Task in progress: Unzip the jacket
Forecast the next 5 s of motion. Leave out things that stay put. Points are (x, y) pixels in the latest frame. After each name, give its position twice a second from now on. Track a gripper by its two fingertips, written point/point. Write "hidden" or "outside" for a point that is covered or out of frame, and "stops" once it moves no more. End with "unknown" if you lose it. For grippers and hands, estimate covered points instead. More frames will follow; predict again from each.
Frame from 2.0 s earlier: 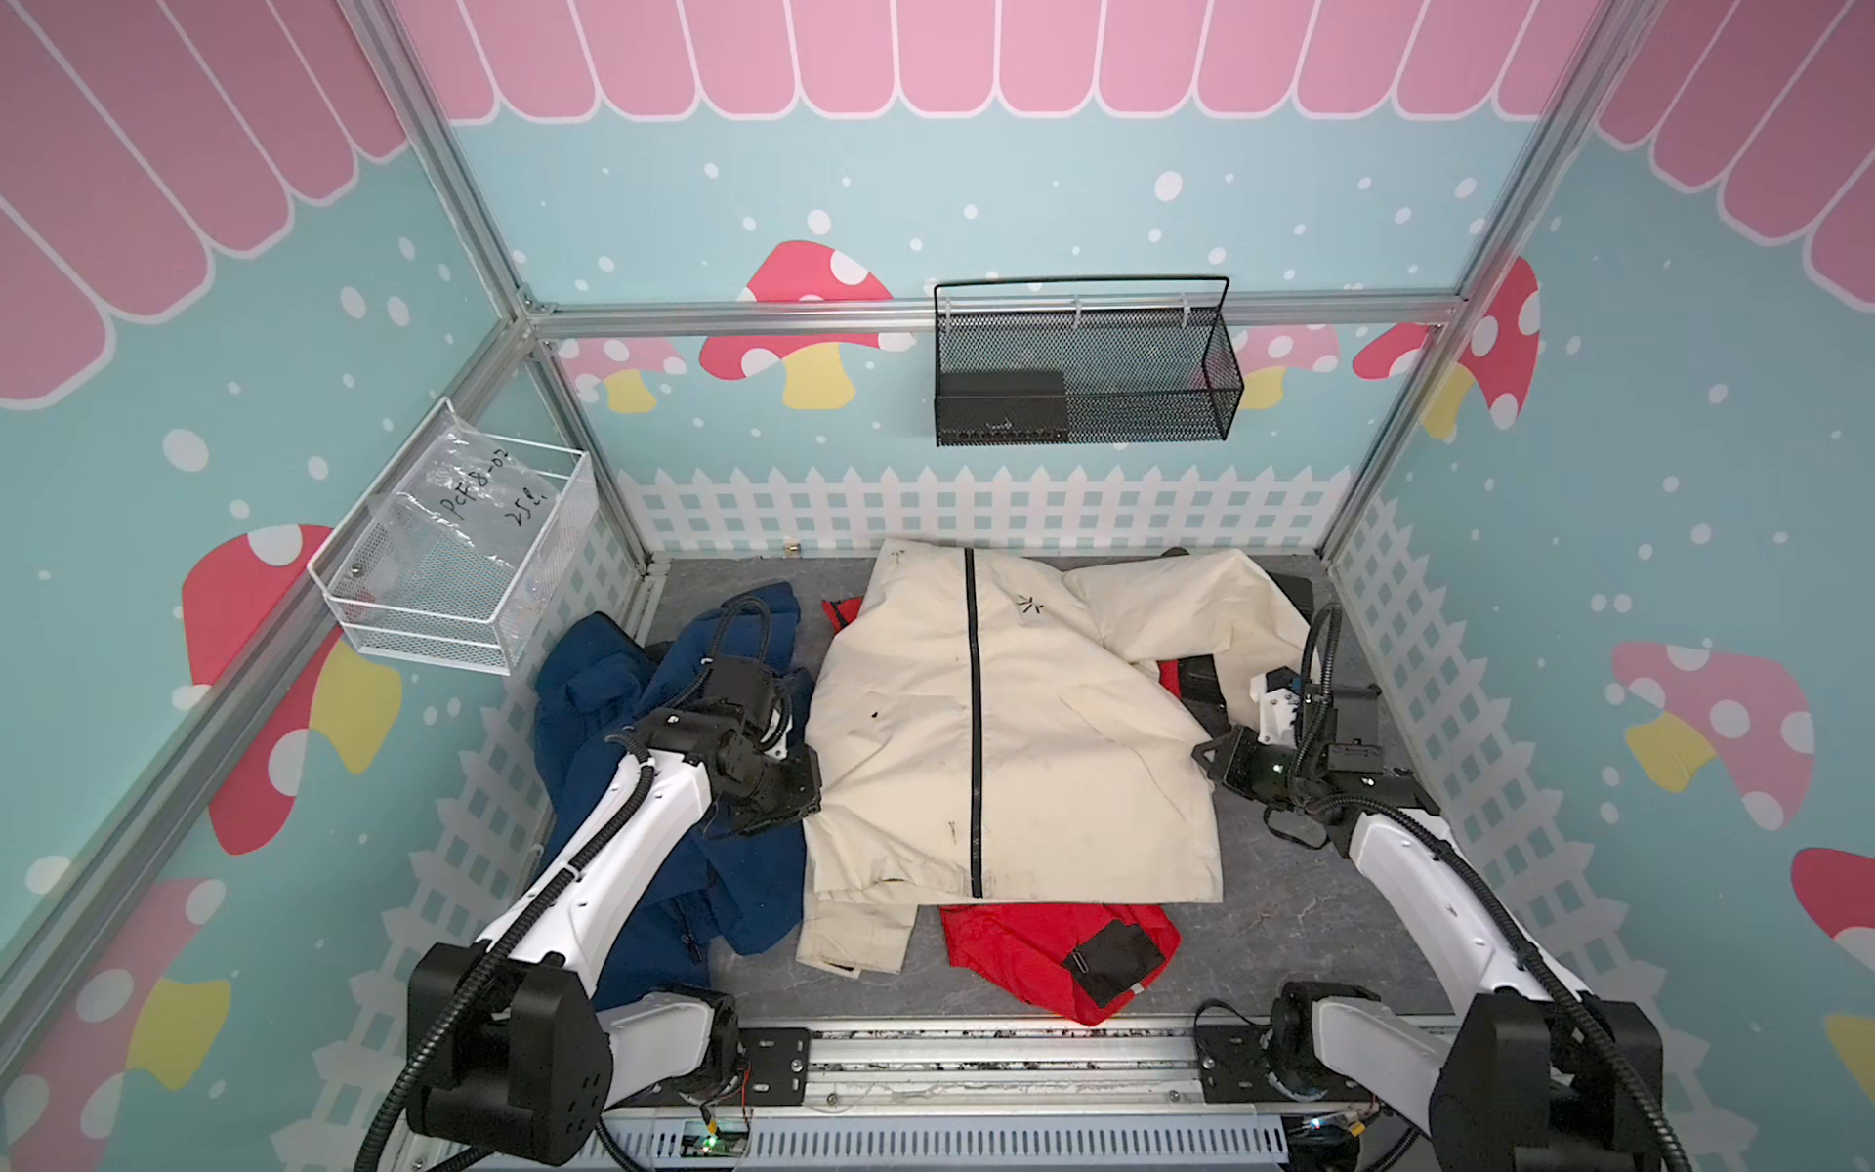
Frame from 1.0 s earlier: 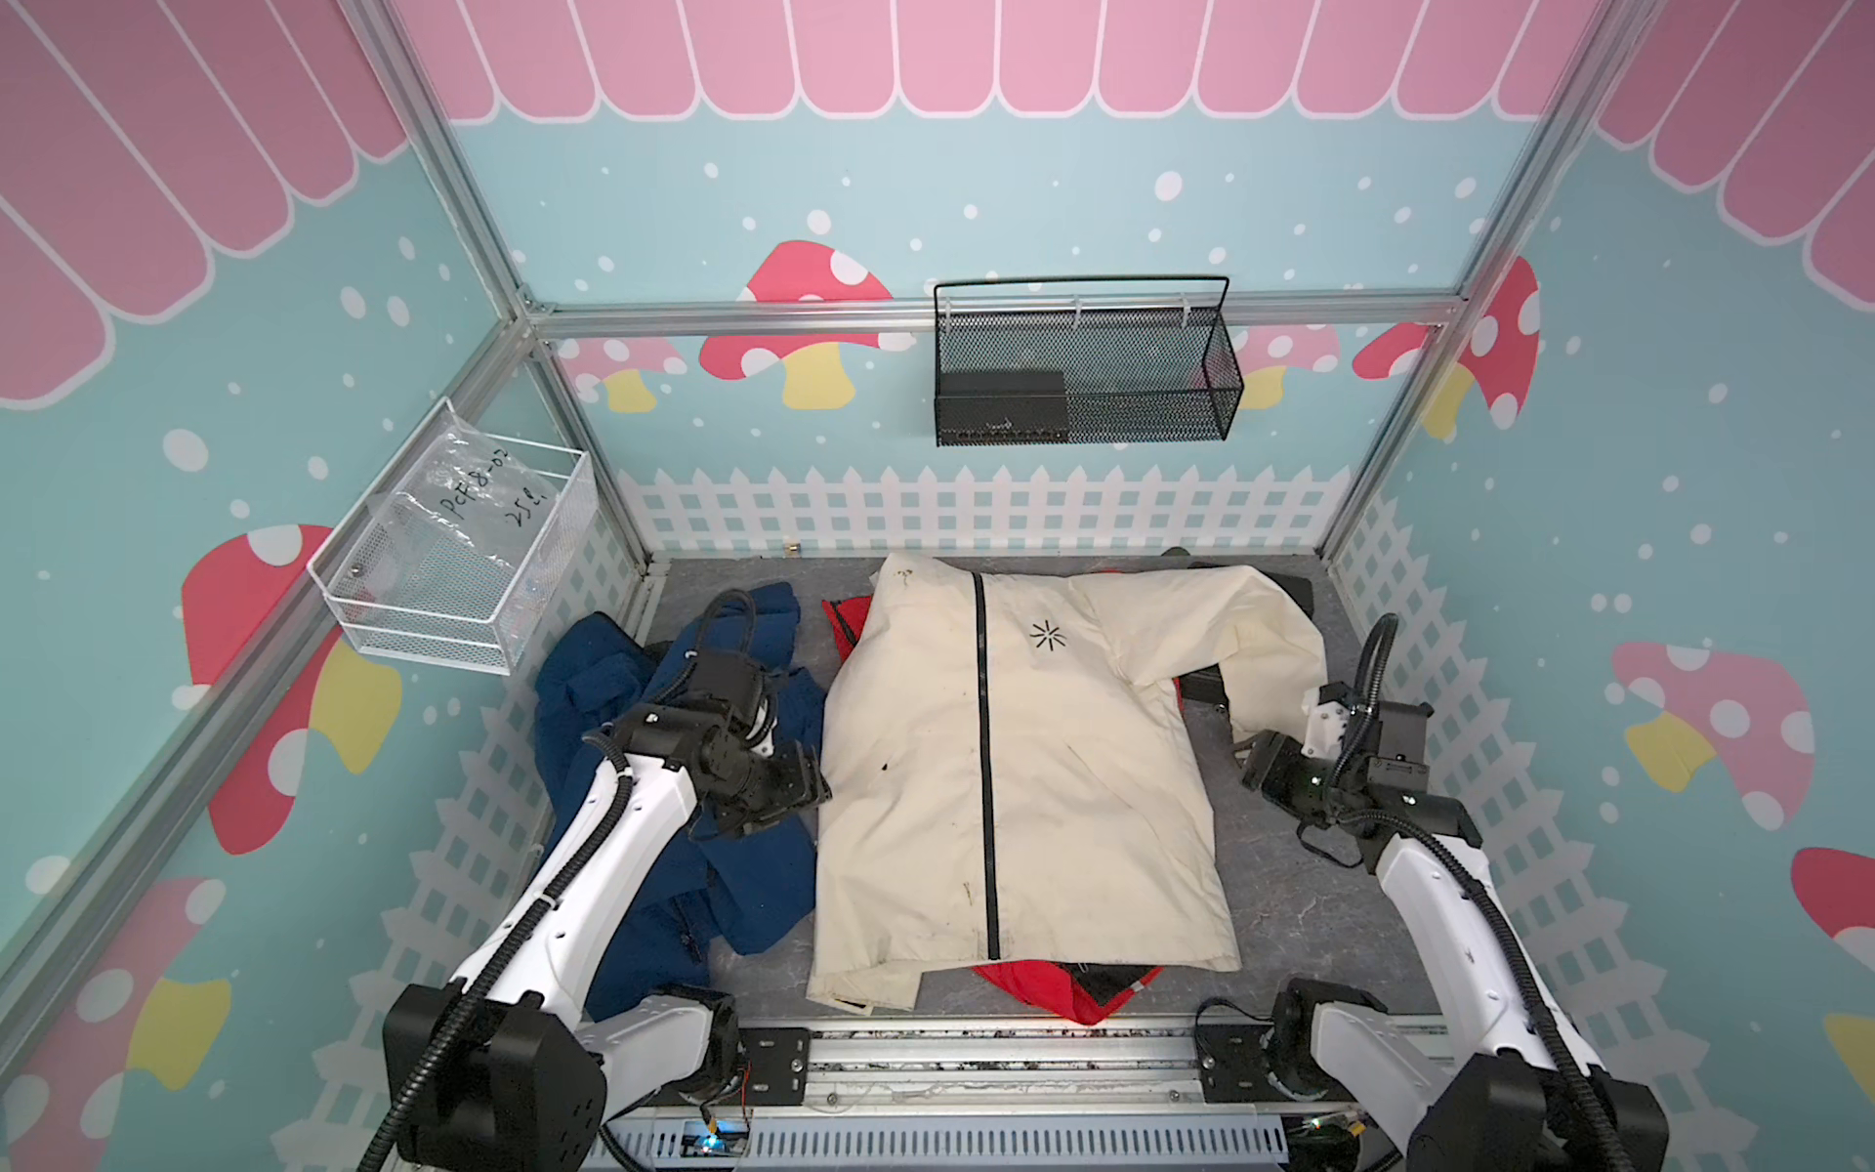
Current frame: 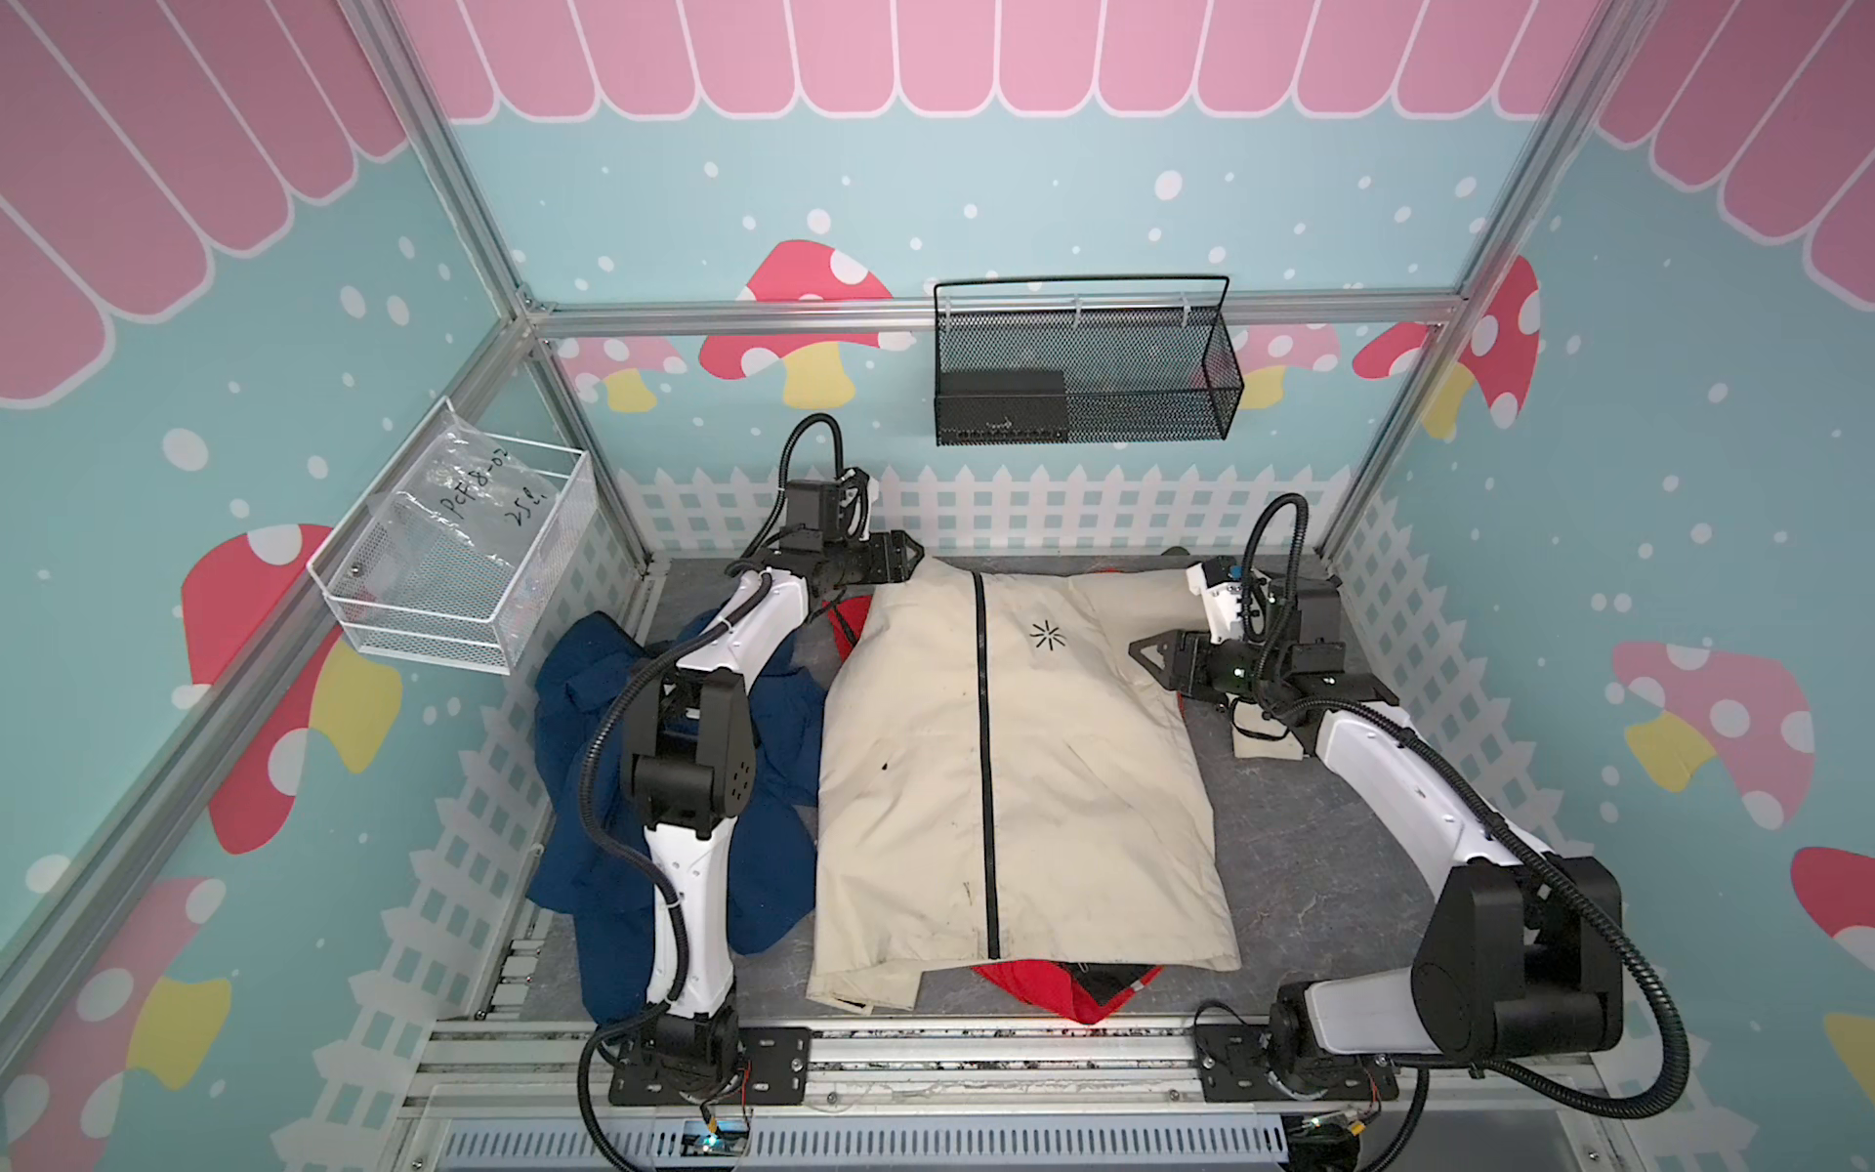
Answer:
left gripper: (926, 548)/(914, 571) (936, 560)/(930, 569) (963, 567)/(957, 574) (990, 573)/(984, 579) (989, 638)/(982, 645) (985, 711)/(976, 720) (964, 668)/(953, 694) (958, 674)/(944, 696) (940, 651)/(931, 664) (969, 600)/(960, 609) (987, 554)/(980, 563)
right gripper: (1128, 645)/(1154, 674) (1113, 637)/(1142, 669) (1066, 649)/(1093, 677) (1020, 661)/(1044, 685) (1038, 663)/(1062, 689) (1066, 665)/(1092, 694) (1077, 663)/(1103, 694) (1081, 662)/(1107, 694) (1085, 651)/(1097, 681) (1093, 609)/(1069, 633) (1081, 597)/(1067, 623)

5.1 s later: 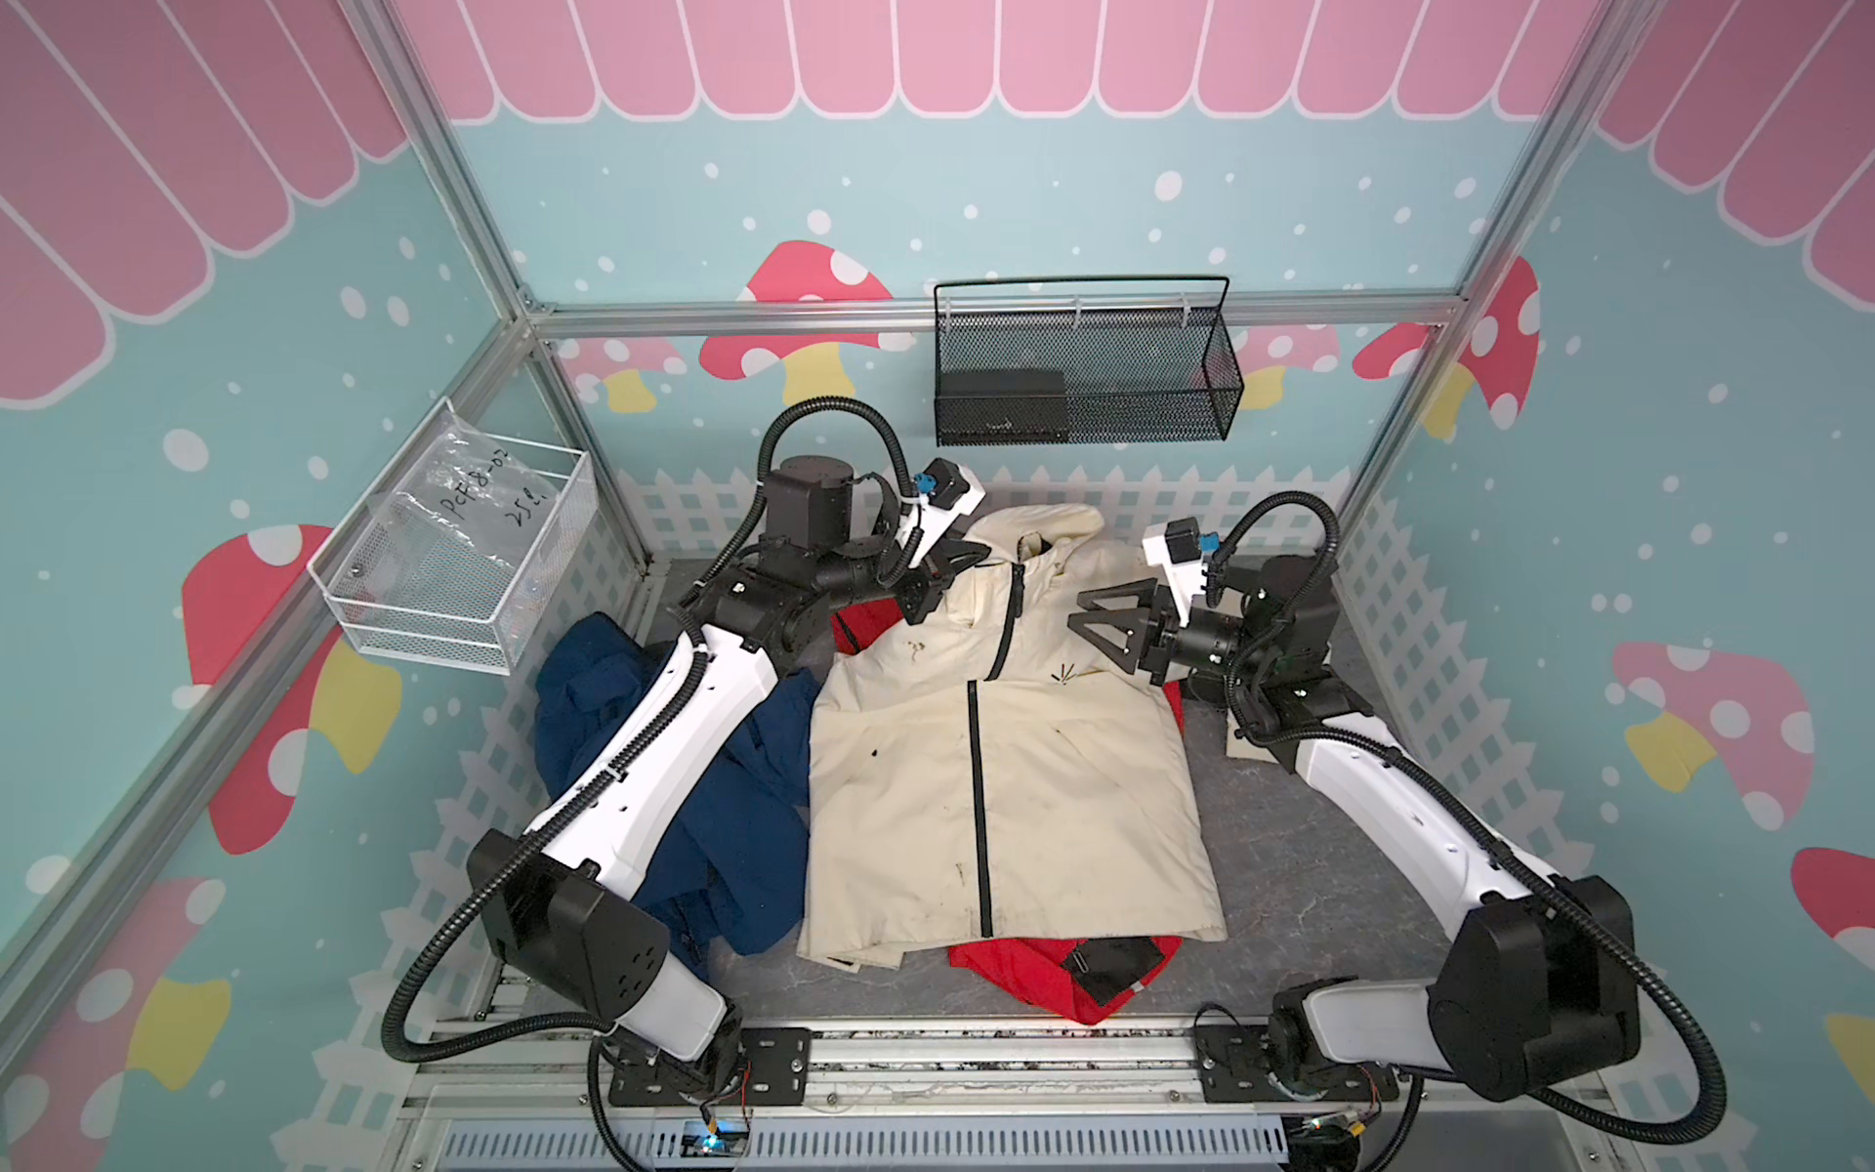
left gripper: (990, 545)/(984, 554) (999, 522)/(993, 530) (1005, 509)/(999, 518) (1003, 499)/(997, 508) (976, 475)/(964, 492) (1002, 506)/(992, 521) (1028, 537)/(1019, 550) (1037, 547)/(1028, 559) (1040, 534)/(1031, 543) (1040, 501)/(1031, 510) (1037, 462)/(1031, 471)
right gripper: (1078, 595)/(1066, 621) (1049, 589)/(1037, 612) (1040, 563)/(1025, 583) (1034, 563)/(1025, 577) (1034, 568)/(1025, 580) (1038, 571)/(1030, 581) (1042, 573)/(1035, 583) (1043, 574)/(1037, 583) (1045, 568)/(1040, 580) (1039, 568)/(1033, 580) (1028, 612)/(1022, 621)

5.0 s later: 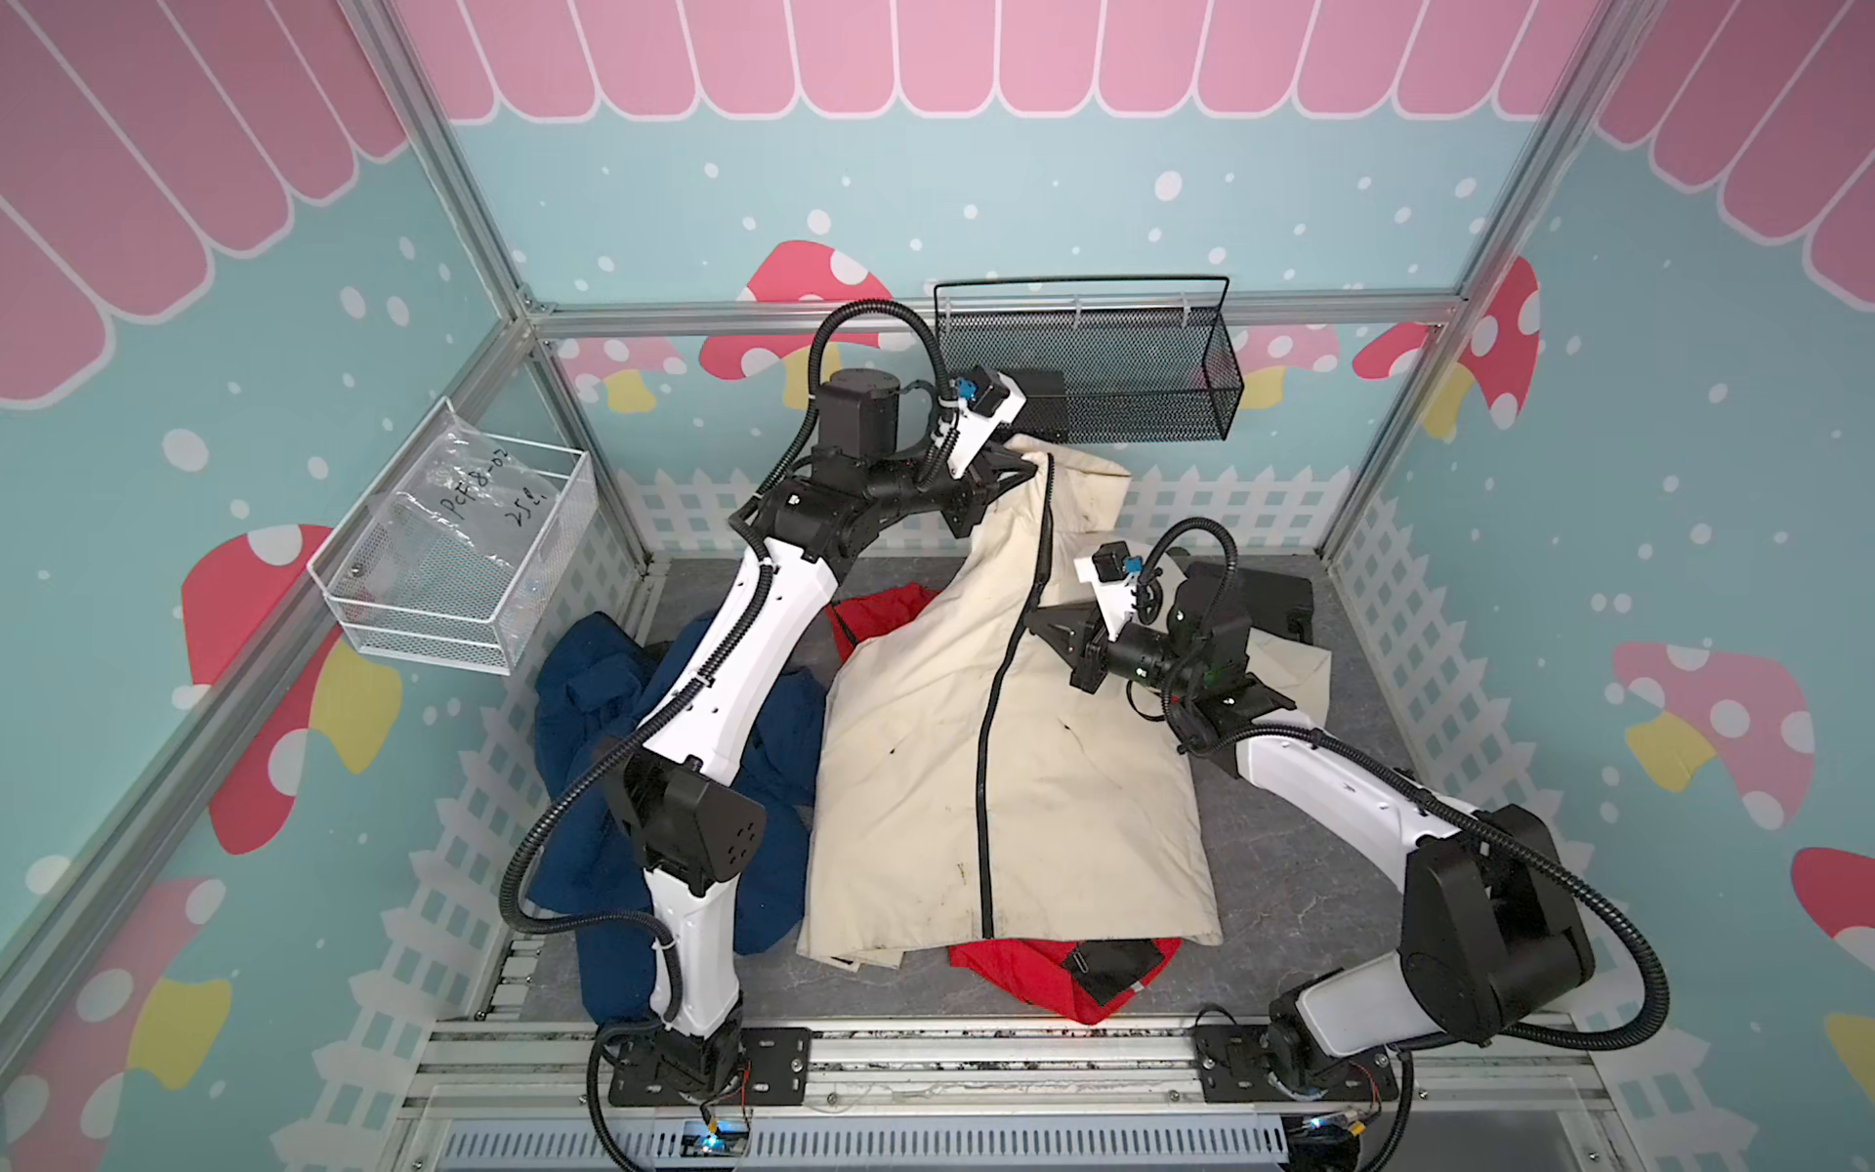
left gripper: (1037, 463)/(1031, 472) (1034, 448)/(1028, 457) (1031, 437)/(1025, 445) (1027, 426)/(1021, 435) (1022, 414)/(1016, 423) (1016, 400)/(1010, 409) (1008, 390)/(1002, 398) (990, 379)/(984, 388) (974, 370)/(968, 379) (951, 360)/(945, 368) (919, 341)/(913, 350)
right gripper: (1028, 609)/(1022, 618) (1025, 650)/(1019, 662) (1022, 691)/(1017, 703) (1025, 725)/(1019, 737) (1025, 760)/(1019, 771) (1025, 795)/(1019, 805) (1025, 829)/(1019, 838) (1039, 863)/(1033, 875) (1048, 884)/(1042, 897) (1056, 897)/(1050, 914) (1067, 921)/(1066, 944)

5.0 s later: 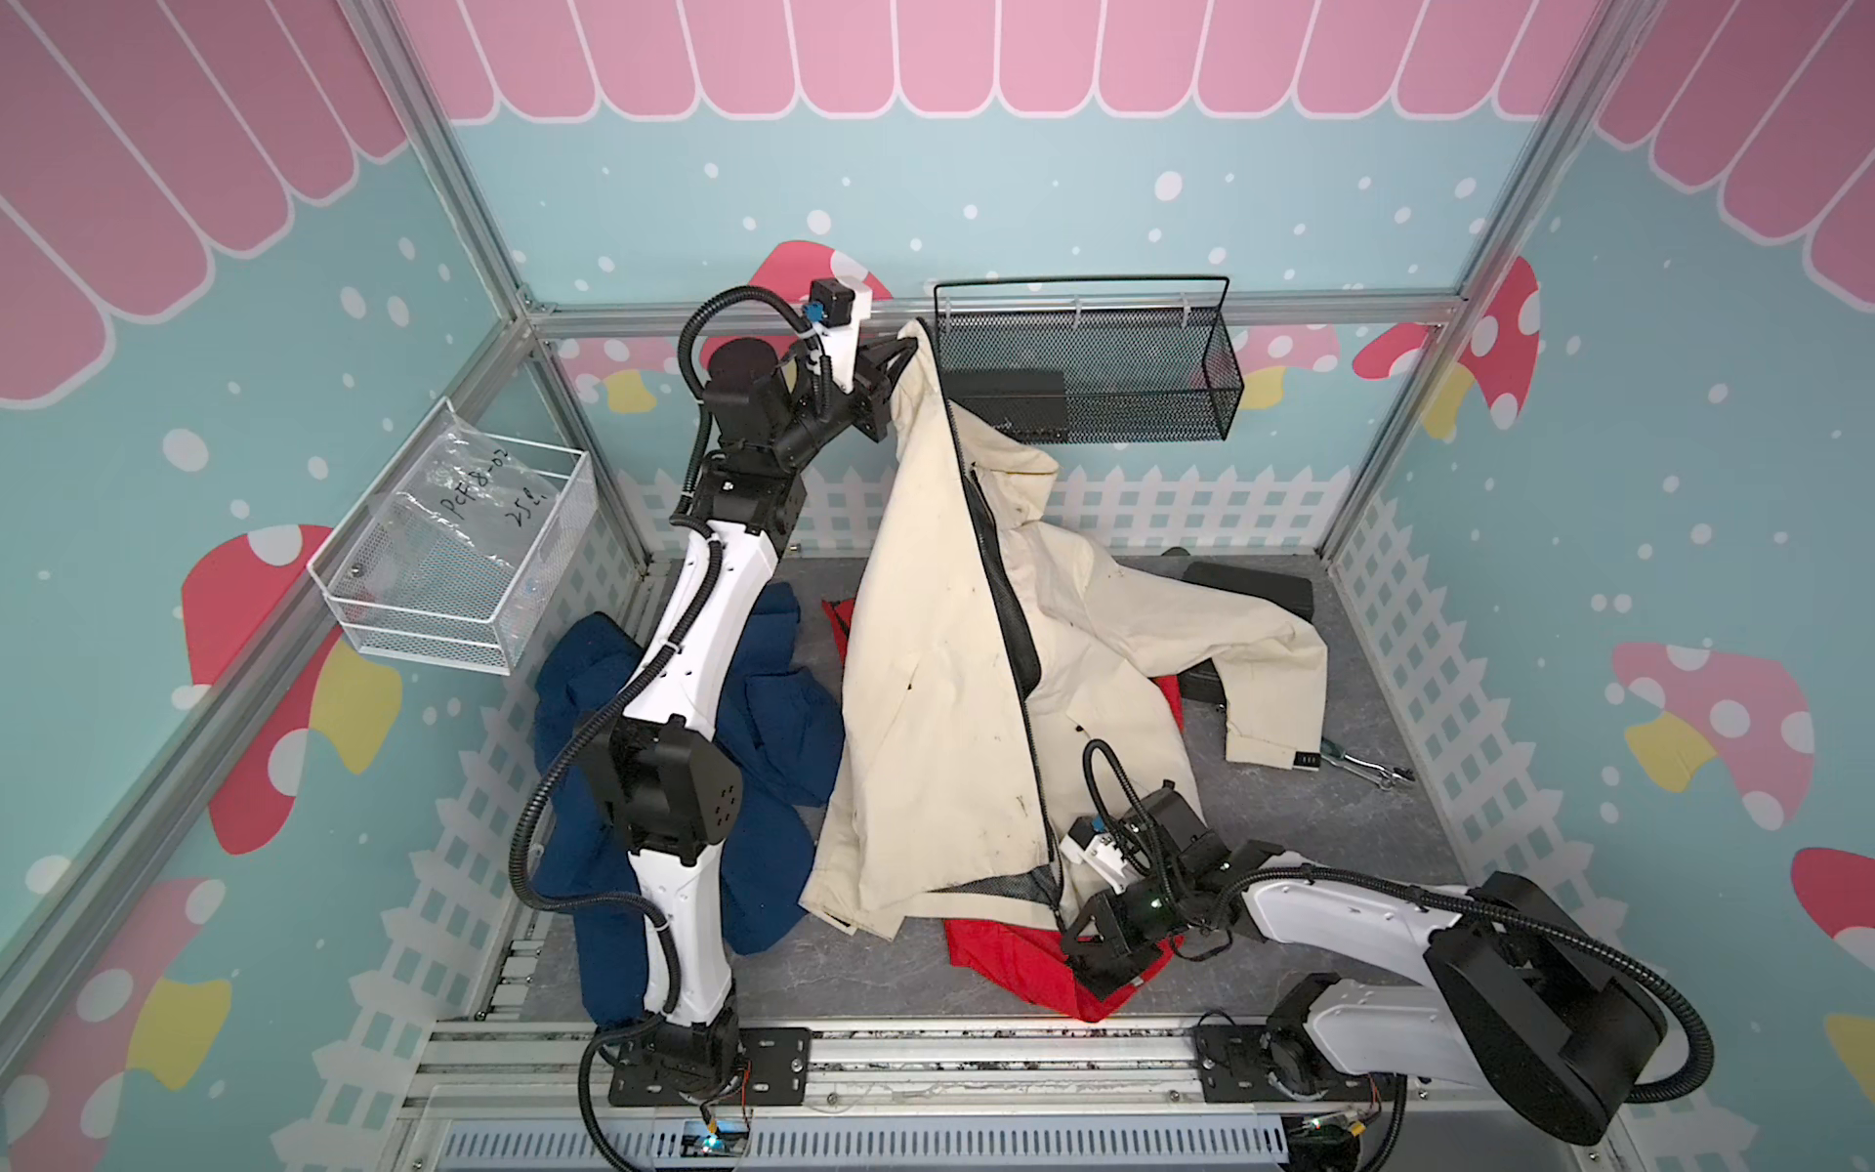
cream jacket: (1014, 691) (1019, 718) (1022, 738) (1022, 738) (1022, 738) (1022, 737) (1022, 732) (942, 693) (830, 703) (786, 727) (785, 727)
left gripper: (920, 337)/(914, 346) (905, 396)/(899, 413) (861, 560)/(855, 595) (852, 652)/(853, 685) (853, 679)/(854, 708) (857, 678)/(855, 702) (860, 656)/(855, 671) (789, 558)/(787, 587) (706, 524)/(711, 558) (688, 516)/(712, 563) (833, 581)/(832, 617)
right gripper: (1069, 926)/(1066, 949) (1031, 856)/(1055, 876) (1069, 686)/(1102, 721) (1125, 671)/(1148, 701) (1132, 689)/(1151, 713) (1127, 695)/(1144, 714) (1126, 661)/(1139, 677) (972, 581)/(982, 594) (802, 578)/(788, 604) (861, 601)/(872, 631) (1047, 712)/(1066, 737)

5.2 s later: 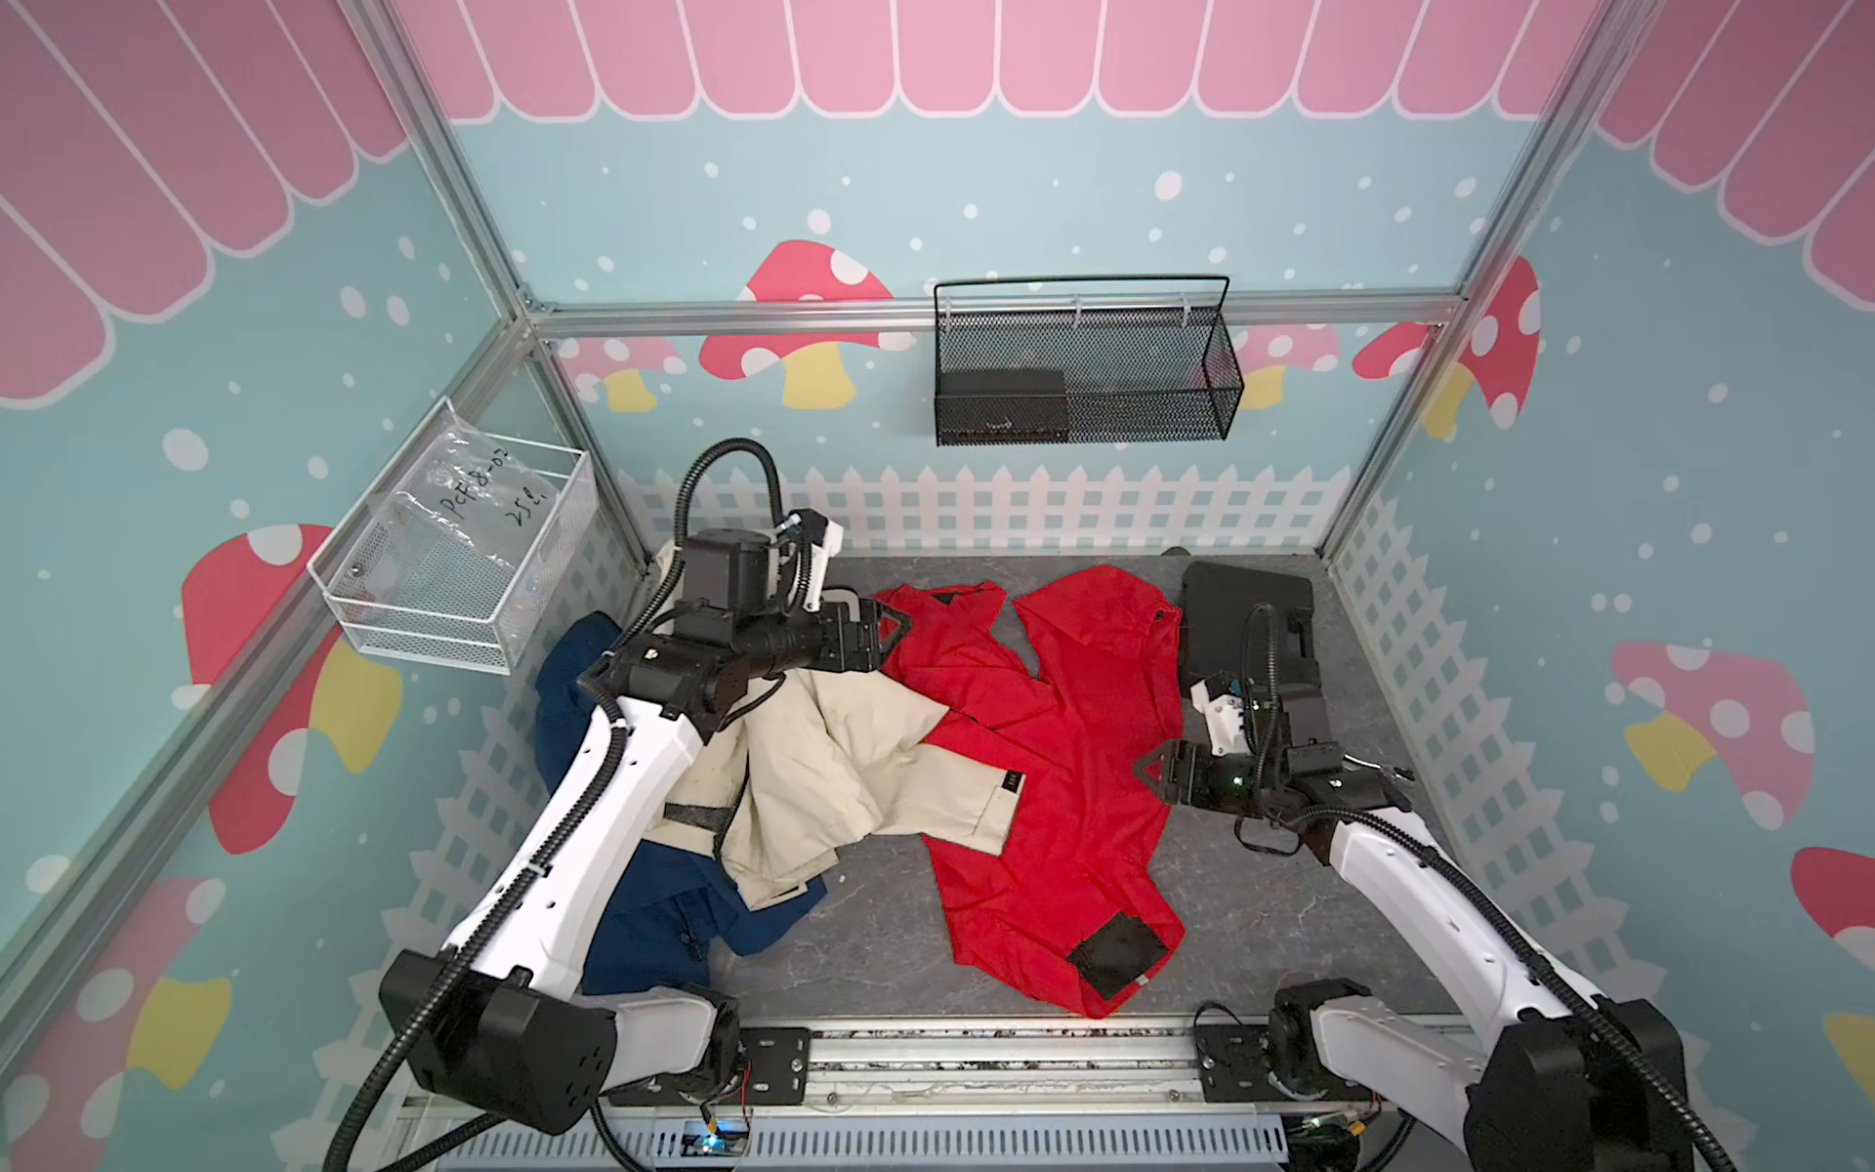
cream jacket: (785, 727) (785, 727) (785, 723) (785, 715) (793, 728) (807, 736) (816, 740) stops
red jacket: (1040, 774) (1040, 774) (1059, 739) (1107, 653) (1110, 532) (1069, 551) (1052, 596) (1045, 607) (1039, 556) (1034, 504) (1034, 496)
left gripper: (905, 615)/(891, 645) (943, 706)/(920, 732) (955, 680)/(935, 706) (1008, 615)/(987, 648) (943, 530)/(998, 555) (920, 468)/(1010, 518) (975, 453)/(1030, 507) (1021, 448)/(1040, 491) (1004, 404)/(1020, 430) (987, 360)/(999, 369) (987, 353)/(999, 361)
right gripper: (1134, 768)/(1154, 791) (1125, 870)/(1143, 891) (1121, 783)/(1135, 799) (1110, 513)/(1122, 527) (1118, 298)/(1101, 398) (1056, 347)/(1031, 448) (1046, 419)/(1023, 510) (1067, 469)/(1047, 549) (1127, 514)/(1108, 576) (1186, 560)/(1169, 604) (1153, 560)/(1125, 606)

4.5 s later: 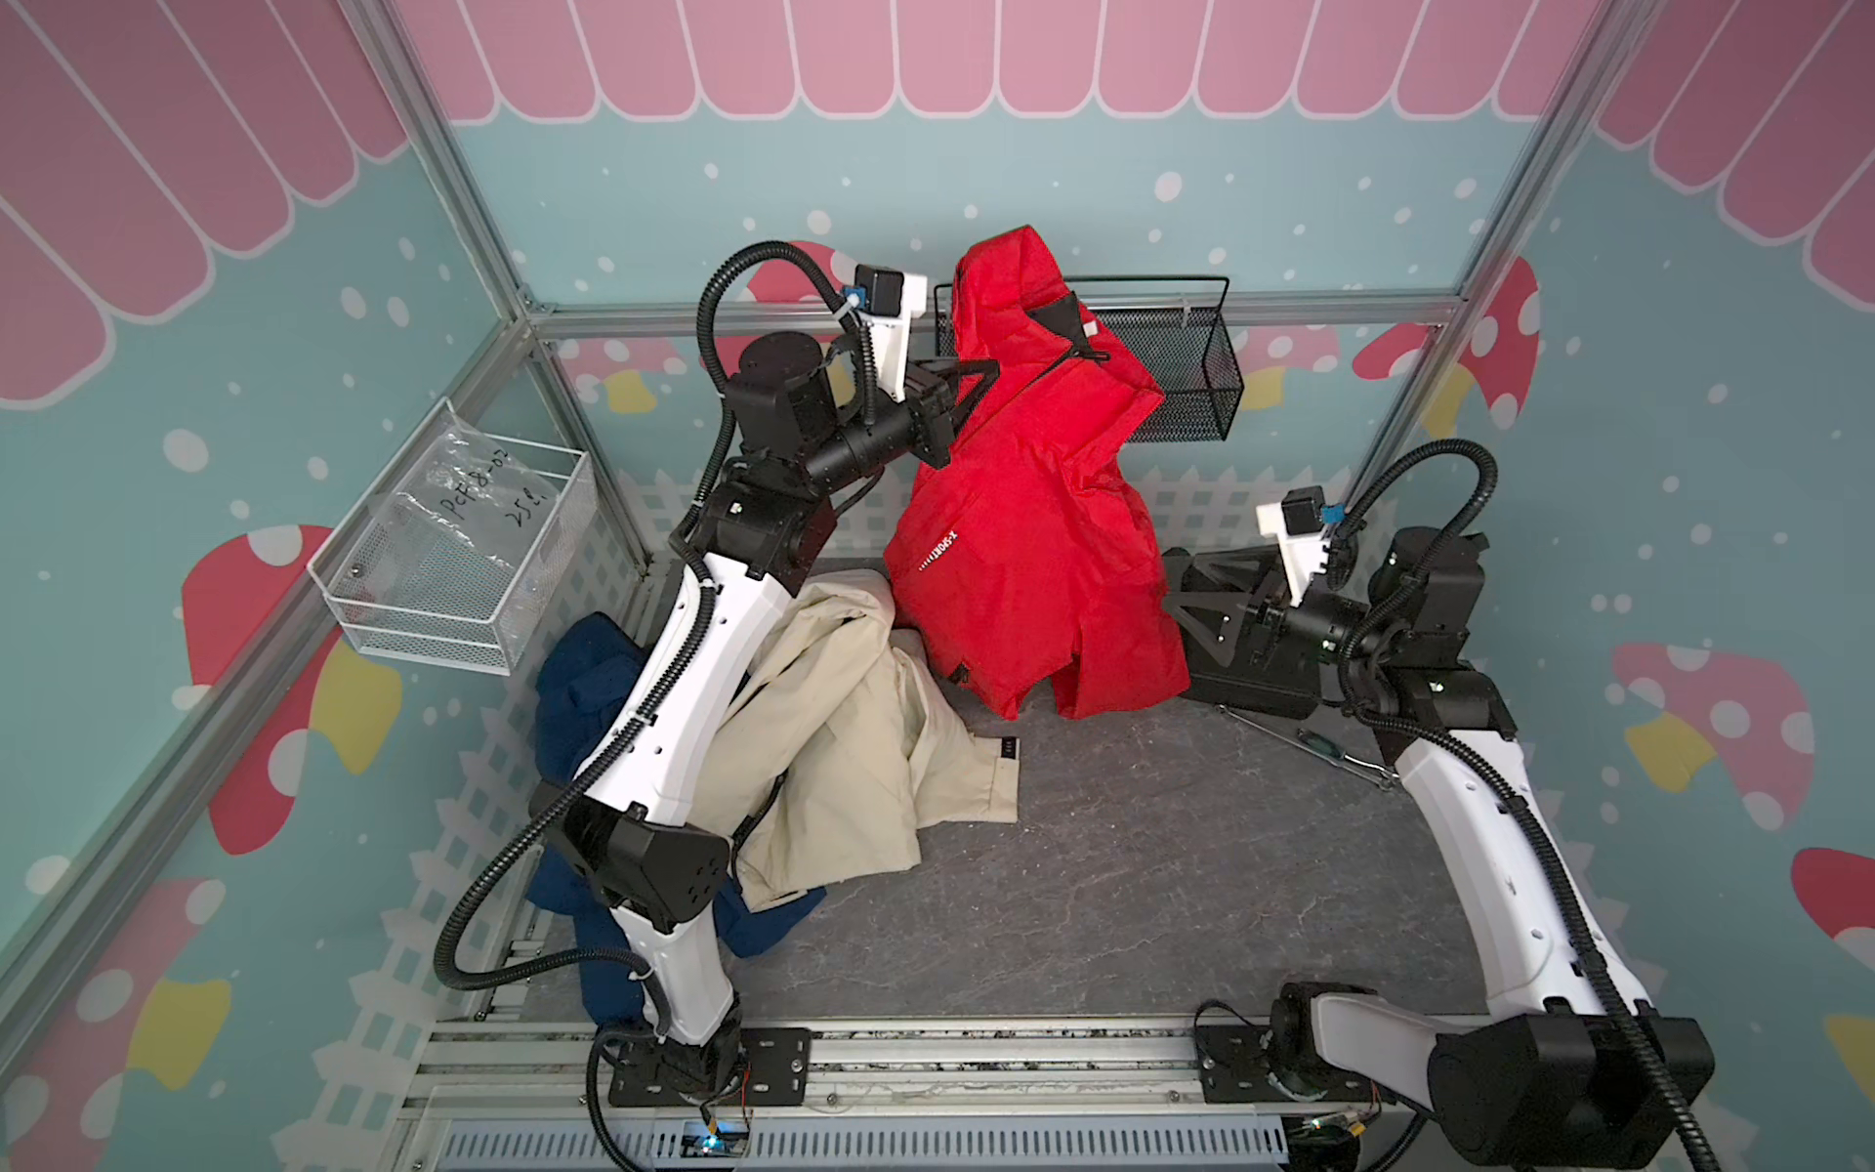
red jacket: (1034, 504) (1034, 496) (1051, 481) (1063, 501) (1066, 532) (1073, 543) (1073, 548) (1072, 546) (1049, 522) (1034, 479) (1060, 454)
left gripper: (987, 360)/(999, 369) (987, 353)/(999, 361) (935, 378)/(972, 405) (861, 449)/(922, 498) (850, 521)/(899, 560) (858, 567)/(891, 591) (879, 581)/(898, 593) (895, 579)/(908, 588) (863, 508)/(875, 517) (768, 367)/(783, 377) (677, 278)/(697, 290)
right gripper: (1186, 560)/(1169, 604) (1153, 560)/(1125, 606) (1183, 444)/(1174, 472) (1198, 328)/(1207, 340) (1178, 316)/(1181, 330) (1167, 308)/(1164, 324) (1165, 303)/(1159, 321) (1168, 299)/(1162, 316) (1202, 283)/(1194, 299) (1324, 269)/(1309, 286) (1468, 272)/(1447, 296)

